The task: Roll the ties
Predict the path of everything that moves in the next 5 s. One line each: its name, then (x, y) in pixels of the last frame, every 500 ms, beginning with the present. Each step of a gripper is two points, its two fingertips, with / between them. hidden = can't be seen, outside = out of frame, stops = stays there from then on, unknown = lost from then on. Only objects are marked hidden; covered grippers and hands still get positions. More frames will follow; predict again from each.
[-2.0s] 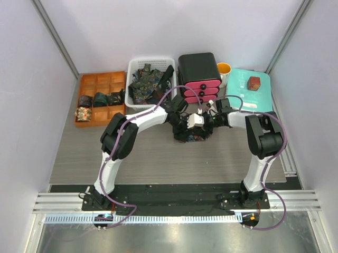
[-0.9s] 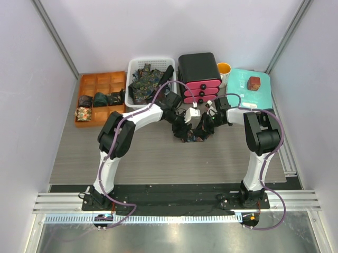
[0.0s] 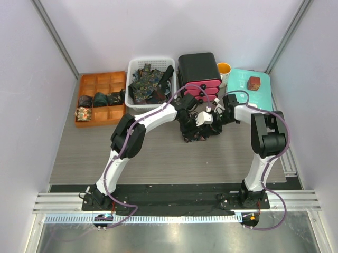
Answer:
robot's left gripper: (191, 134)/(192, 140) (190, 137)/(190, 142) (188, 136)/(188, 145) (186, 131)/(187, 143) (190, 126)/(190, 140) (192, 134)/(192, 140) (188, 138)/(188, 143) (188, 138)/(188, 143) (184, 135)/(186, 145) (185, 138)/(186, 143) (185, 138)/(186, 143)
robot's right gripper: (198, 132)/(203, 135) (195, 134)/(200, 139) (195, 136)/(195, 136) (197, 137)/(198, 137) (197, 137)/(198, 138) (197, 137)/(199, 139) (199, 134)/(204, 138) (192, 135)/(193, 136) (194, 137)/(194, 137) (194, 136)/(194, 136) (195, 132)/(203, 138)

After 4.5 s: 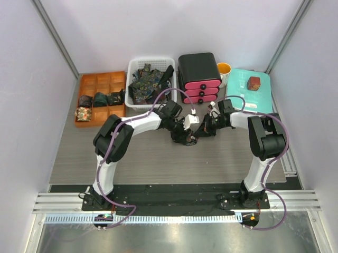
dark floral tie: (191, 139) (191, 139) (191, 138) (191, 138) (189, 137) (187, 131) (178, 115) (162, 98) (155, 97) (152, 98) (148, 100)
robot's left gripper: (185, 138)/(186, 143) (185, 138)/(186, 143) (186, 137)/(186, 142) (185, 138)/(186, 142) (185, 136)/(186, 143) (167, 120)/(176, 128) (146, 100)/(156, 97) (149, 100)/(152, 92) (149, 103)/(152, 94) (149, 100)/(151, 92) (149, 98)/(150, 94)
robot's right gripper: (194, 136)/(194, 136) (195, 132)/(203, 138) (193, 130)/(202, 139) (190, 132)/(197, 137) (192, 133)/(193, 133) (191, 131)/(192, 131) (185, 110)/(186, 111) (165, 95)/(166, 95) (159, 94)/(159, 94) (155, 94)/(156, 95) (153, 95)/(154, 96)

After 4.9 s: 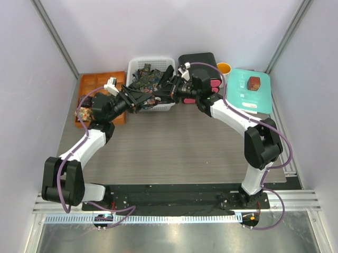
dark floral tie: (149, 100) (142, 101) (114, 105) (96, 118) (95, 115) (98, 113) stops
robot's left gripper: (149, 99)/(151, 94) (144, 101)/(145, 97) (112, 105)/(117, 102) (95, 118)/(101, 115) (95, 113)/(101, 111) (97, 113)/(103, 111) (97, 116)/(104, 115) (97, 116)/(105, 115) (94, 115)/(106, 114) (89, 103)/(105, 103) (121, 99)/(137, 104)
robot's right gripper: (153, 95)/(154, 96) (151, 94)/(154, 100) (153, 93)/(160, 103) (156, 96)/(162, 106) (158, 96)/(164, 107) (158, 96)/(165, 107) (159, 96)/(165, 106) (159, 96)/(165, 106) (159, 96)/(165, 106) (162, 94)/(168, 105) (198, 90)/(206, 99)

